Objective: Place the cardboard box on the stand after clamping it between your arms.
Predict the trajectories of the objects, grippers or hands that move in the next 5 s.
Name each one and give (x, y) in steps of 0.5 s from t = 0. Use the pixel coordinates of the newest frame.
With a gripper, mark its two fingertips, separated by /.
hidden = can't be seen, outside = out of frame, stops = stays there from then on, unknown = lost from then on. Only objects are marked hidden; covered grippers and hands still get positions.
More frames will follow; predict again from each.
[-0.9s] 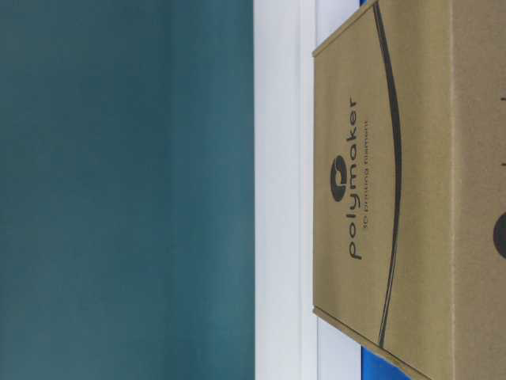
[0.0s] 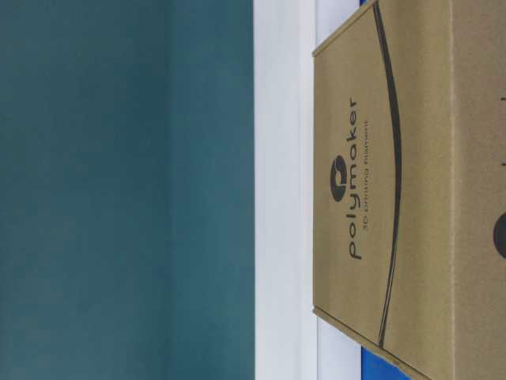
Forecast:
brown Polymaker cardboard box: (427, 186) (427, 186) (427, 186) (427, 186) (427, 186) (427, 189) (411, 179) (249, 176) (221, 176) (225, 173) (217, 168)
left gripper: outside outside outside outside (399, 354)/(405, 364) (399, 344)/(407, 355) (383, 330)/(391, 341) (230, 325)/(236, 336) (204, 323)/(210, 333) (208, 317)/(221, 338) (208, 300)/(222, 317)
right gripper: outside outside outside outside (399, 14)/(404, 5) (399, 30)/(406, 20) (391, 26)/(398, 15) (230, 21)/(237, 10) (202, 22)/(209, 11) (216, 38)/(226, 18) (214, 58)/(227, 35)

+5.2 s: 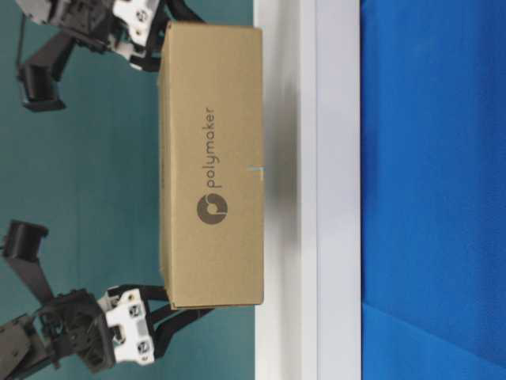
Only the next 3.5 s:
brown Polymaker cardboard box: (211, 165) (228, 165) (244, 180) (251, 182) stops
left gripper: (206, 291)/(221, 304) (223, 277)/(235, 284) (225, 283)/(233, 291) (246, 287)/(254, 294) (233, 307)/(239, 314) (209, 345)/(212, 350) (149, 322)/(155, 329) (68, 363)/(75, 367)
right gripper: (210, 66)/(225, 43) (226, 76)/(239, 61) (251, 85)/(262, 70) (252, 89)/(262, 74) (234, 72)/(242, 60) (202, 49)/(209, 41) (144, 31)/(155, 23) outside

